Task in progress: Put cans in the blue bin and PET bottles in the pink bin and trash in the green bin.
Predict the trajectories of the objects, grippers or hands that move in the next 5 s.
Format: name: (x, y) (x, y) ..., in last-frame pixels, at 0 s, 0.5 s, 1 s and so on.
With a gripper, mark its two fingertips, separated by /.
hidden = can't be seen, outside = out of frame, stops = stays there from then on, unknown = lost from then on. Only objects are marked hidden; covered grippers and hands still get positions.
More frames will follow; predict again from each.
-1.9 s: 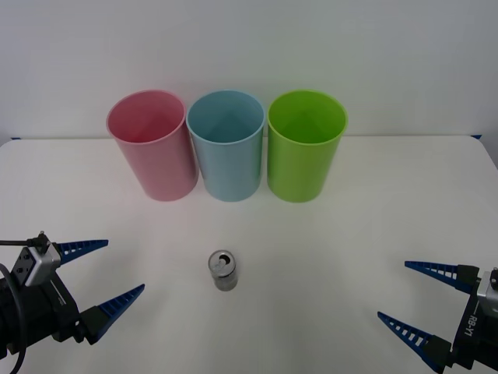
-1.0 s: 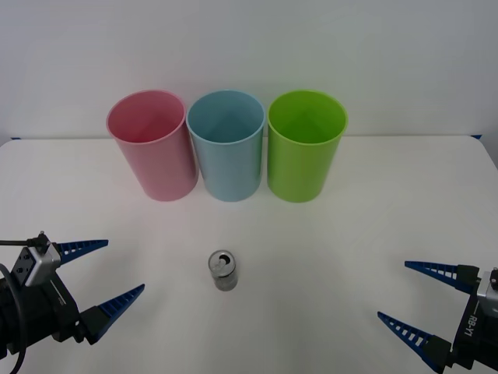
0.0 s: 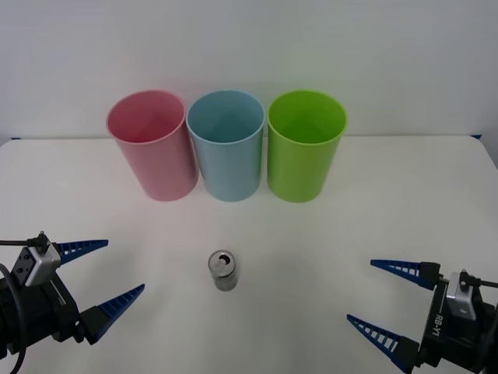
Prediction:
robot's right gripper: (353, 316)/(374, 265) (308, 305)/(332, 257) (280, 304)/(303, 259) (260, 305)/(285, 263) (242, 297)/(268, 256) (228, 293)/(255, 251) (218, 292)/(246, 250) (208, 288)/(237, 248) (205, 287)/(235, 248) (212, 275)/(227, 256) (217, 265)/(219, 263)

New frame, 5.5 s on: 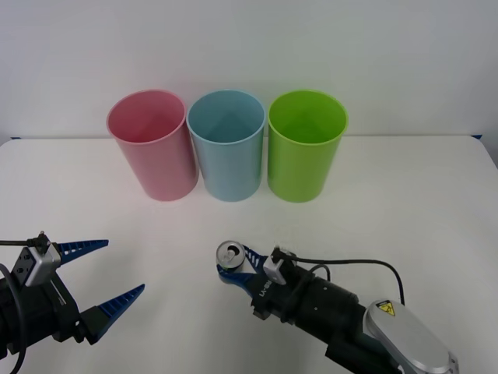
soda can: (231, 262) (250, 227) (268, 193) (278, 153) (250, 93) (226, 54) (224, 68) (227, 85) (229, 90) hidden hidden
robot's right gripper: (224, 258)/(226, 256) (272, 262)/(274, 259) (288, 224)/(290, 221) (274, 142)/(276, 139) (245, 72)/(248, 70) (218, 42)/(221, 41) (215, 63)/(218, 62) (220, 78)/(222, 77) (220, 85)/(224, 83) (204, 96)/(238, 73) (202, 95)/(237, 71)

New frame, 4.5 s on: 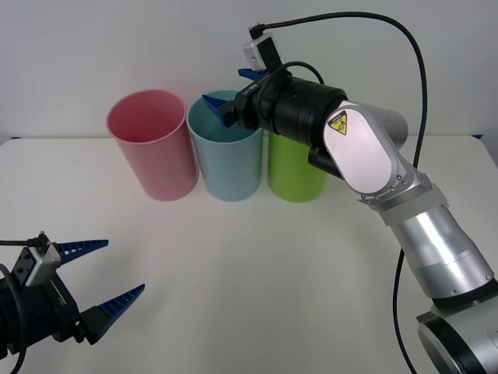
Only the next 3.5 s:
robot's right gripper: (205, 96)/(237, 74) (202, 96)/(238, 71) (207, 85)/(244, 59) (244, 133)/(276, 97) (294, 198)/(319, 154) (338, 257)/(360, 208) (375, 301)/(398, 248) (380, 324)/(404, 268)

